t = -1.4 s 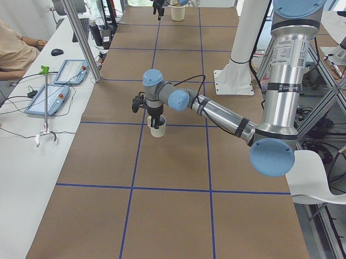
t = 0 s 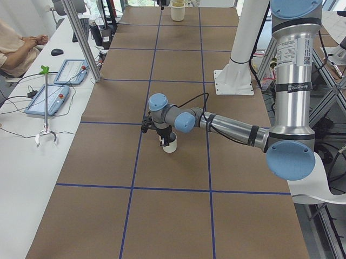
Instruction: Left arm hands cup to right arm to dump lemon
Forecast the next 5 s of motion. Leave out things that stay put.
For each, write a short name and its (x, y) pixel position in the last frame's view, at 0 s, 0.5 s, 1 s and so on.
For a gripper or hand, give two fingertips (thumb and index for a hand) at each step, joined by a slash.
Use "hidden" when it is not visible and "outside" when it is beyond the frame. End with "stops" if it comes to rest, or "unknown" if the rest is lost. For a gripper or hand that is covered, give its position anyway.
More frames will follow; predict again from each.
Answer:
hand on the left: (43, 36)/(48, 39) (39, 35)/(43, 39) (36, 35)/(39, 39) (33, 34)/(36, 39) (34, 34)/(37, 39) (33, 35)/(37, 39) (31, 36)/(35, 39) (29, 37)/(32, 39) (27, 38)/(30, 38) (24, 38)/(27, 38) (22, 38)/(24, 36)
hand on the right: (44, 35)/(48, 37) (42, 37)/(46, 40) (41, 39)/(45, 42) (39, 41)/(44, 45) (39, 43)/(43, 47) (34, 39)/(38, 44) (26, 33)/(31, 38) (21, 29)/(27, 35) (20, 29)/(26, 35) stops
robot's left gripper: (168, 145)/(168, 144) (168, 146)/(169, 144) (167, 147)/(169, 140) (167, 141)/(171, 129) (164, 139)/(168, 126) (161, 142)/(165, 127) (161, 156)/(165, 141) (163, 170)/(167, 153) (163, 170)/(167, 152) (163, 166)/(167, 149) (163, 165)/(167, 148)
robot's right gripper: (162, 9)/(158, 4) (162, 9)/(158, 4) (162, 8)/(158, 4) (164, 4)/outside (164, 3)/outside (166, 3)/outside (173, 7)/(170, 2) (177, 6)/(174, 1) stops

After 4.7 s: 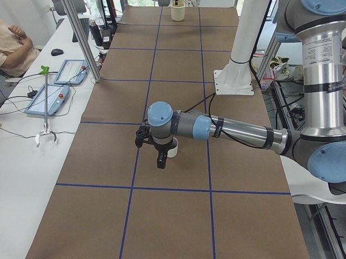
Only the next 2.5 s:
hand on the left: (23, 38)/(26, 37) (22, 38)/(23, 35) (20, 37)/(20, 33) (16, 35)/(17, 31) (12, 32)/(15, 28) outside
hand on the right: (18, 28)/(25, 35) (18, 27)/(24, 34) (18, 27)/(24, 34) (18, 28)/(24, 35) (18, 29)/(25, 36) (34, 38)/(40, 44)
robot's left gripper: (163, 166)/(167, 148) (163, 164)/(167, 146) (164, 164)/(168, 147) (165, 166)/(168, 149) (169, 179)/(170, 160) (167, 184)/(167, 164)

